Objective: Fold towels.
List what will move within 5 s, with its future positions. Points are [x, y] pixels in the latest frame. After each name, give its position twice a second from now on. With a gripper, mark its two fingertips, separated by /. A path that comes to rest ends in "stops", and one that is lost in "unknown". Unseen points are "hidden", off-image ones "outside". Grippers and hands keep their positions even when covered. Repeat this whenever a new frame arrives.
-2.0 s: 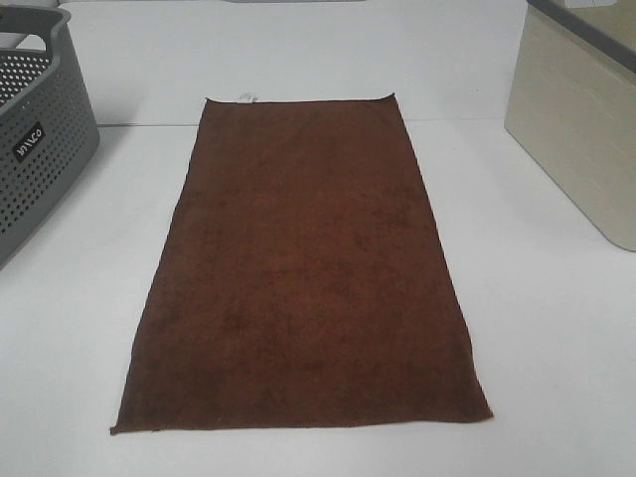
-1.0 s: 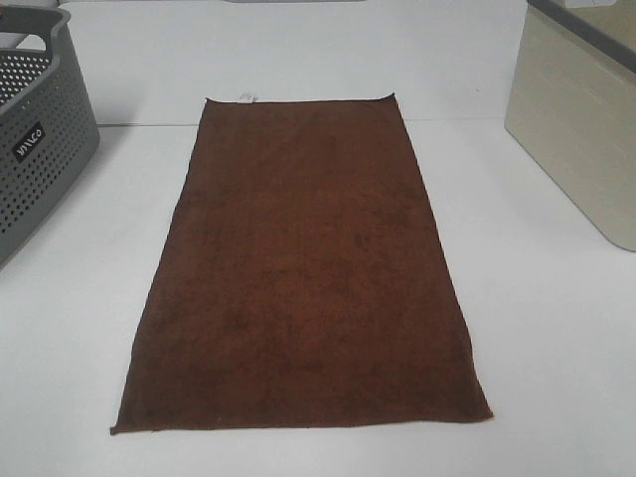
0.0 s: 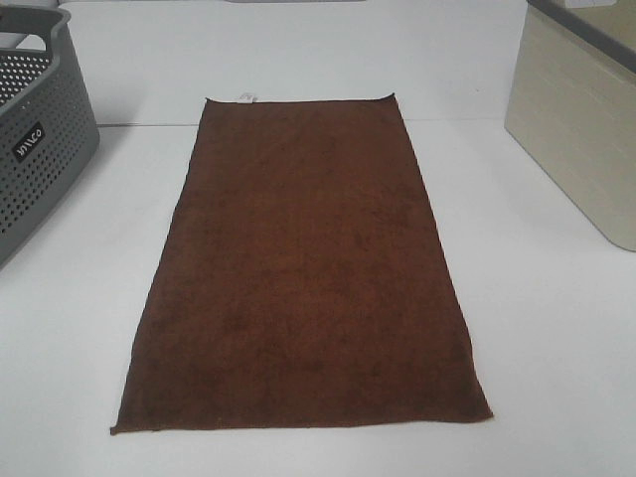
brown towel: [301, 273] [301, 273] [301, 273] [301, 273] [301, 273] [301, 273] [301, 273] [301, 273] [303, 273] [306, 273] [304, 286]
left gripper: outside outside outside outside outside [24, 314]/[0, 343] [76, 324]/[30, 353] [129, 332]/[76, 363] [156, 340]/[120, 364] [175, 351]/[162, 362] [172, 369]/[166, 376]
right gripper: outside outside outside outside outside [591, 335]/[634, 363] [532, 340]/[607, 369] [478, 337]/[564, 367] [458, 339]/[517, 363] [447, 351]/[465, 363] [450, 372]/[455, 379]

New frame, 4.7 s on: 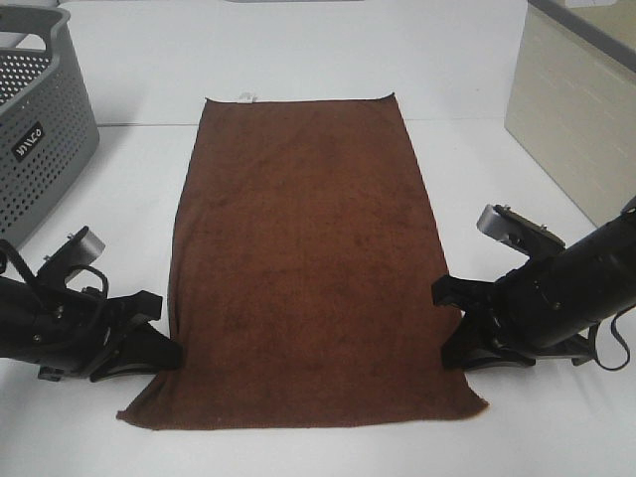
brown towel: [307, 273] [303, 292] [300, 310] [297, 284] [295, 253] [294, 216] [292, 179] [292, 167] [293, 171] [294, 177] [295, 180]
left gripper: [182, 355]/[176, 362] [166, 377]/[160, 383] [151, 400]/[145, 407] [162, 348]/[157, 355] [173, 283]/[168, 290] [184, 201]/[178, 207] [194, 118]/[188, 123] [200, 94]/[194, 99] [206, 86]/[184, 97] [212, 75]/[166, 94] [219, 95]/[171, 118]
right gripper: [443, 356]/[448, 363] [453, 381]/[458, 388] [463, 406]/[469, 413] [451, 333]/[456, 340] [437, 261]/[442, 267] [422, 187]/[427, 192] [407, 113]/[411, 117] [398, 100]/[403, 104] [386, 104]/[411, 111] [370, 105]/[425, 115] [369, 117]/[433, 132]

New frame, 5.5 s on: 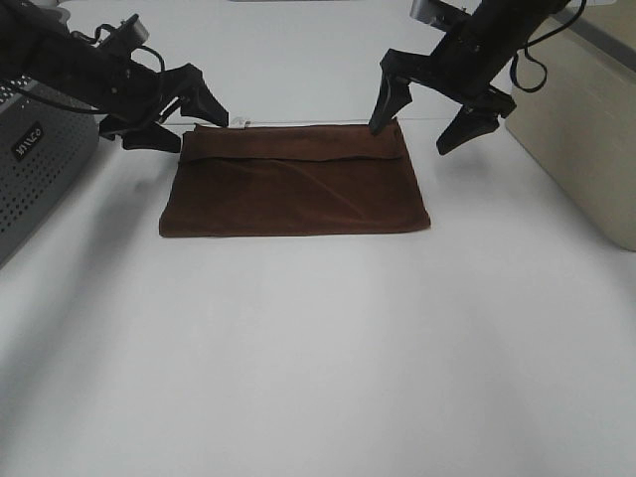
brown towel: [295, 182] [295, 182] [295, 182] [295, 182] [295, 182] [295, 190] [291, 229] [288, 243] [288, 234] [289, 223] [289, 220]
left gripper: [227, 122]/[180, 146] [177, 139]/[123, 172] [187, 161]/[132, 193] [202, 183]/[156, 204] [209, 203]/[179, 213] [189, 219]/[183, 223] [153, 257]/[147, 260] [138, 265]/[132, 268] [146, 235]/[135, 240] [159, 201]/[142, 211] [175, 189]/[126, 207]
right gripper: [372, 130]/[439, 150] [395, 157]/[458, 193] [393, 176]/[454, 209] [384, 188]/[435, 209] [382, 199]/[414, 208] [403, 214]/[408, 216] [431, 261]/[437, 263] [442, 270]/[448, 272] [432, 241]/[438, 244] [417, 212]/[422, 215] [394, 185]/[438, 205]

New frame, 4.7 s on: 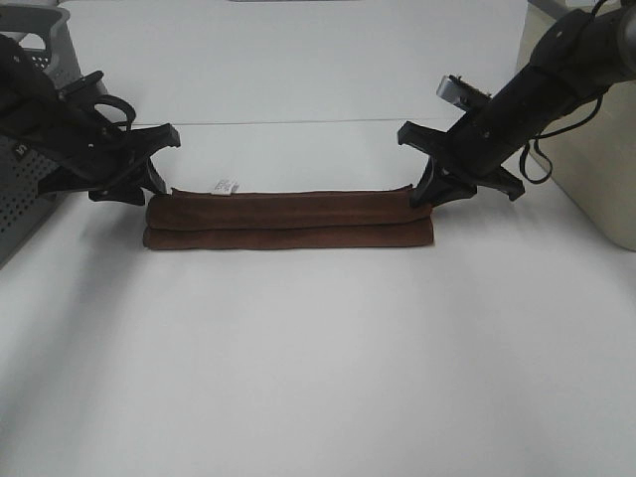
brown towel: [289, 220] [289, 220] [289, 220] [285, 220] [252, 206] [277, 197] [302, 208] [303, 211] stops
left gripper: [164, 190]/[144, 201] [180, 190]/[120, 211] [188, 203]/[138, 225] [177, 212]/[170, 216] [151, 159]/[145, 165] [232, 113]/[225, 117] [351, 142]/[317, 159] [307, 95]/[265, 112] [255, 73]/[210, 89] [231, 74]/[186, 88] [207, 64]/[159, 75]
right gripper: [411, 202]/[417, 205] [387, 178]/[446, 205] [387, 179]/[448, 206] [387, 180]/[448, 207] [387, 179]/[448, 206] [391, 138]/[455, 168] [399, 130]/[466, 163] [362, 100]/[416, 150] [296, 113]/[341, 171] [289, 154]/[334, 206] [332, 163]/[383, 207]

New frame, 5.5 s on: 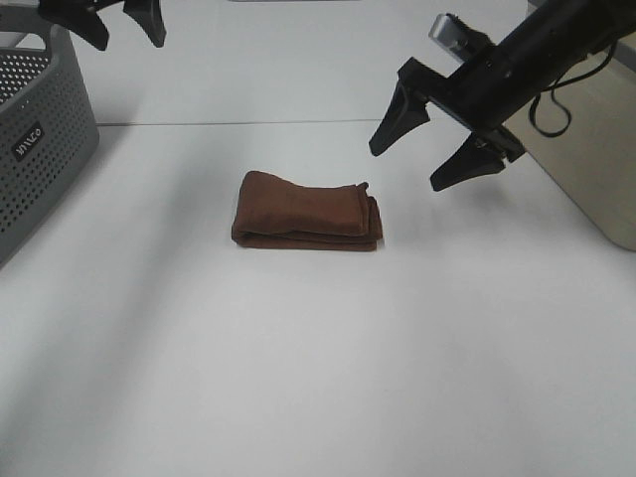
right gripper: [373, 150]/[433, 185] [465, 85]/[548, 110] [521, 46]/[616, 66] outside outside outside outside outside outside outside outside

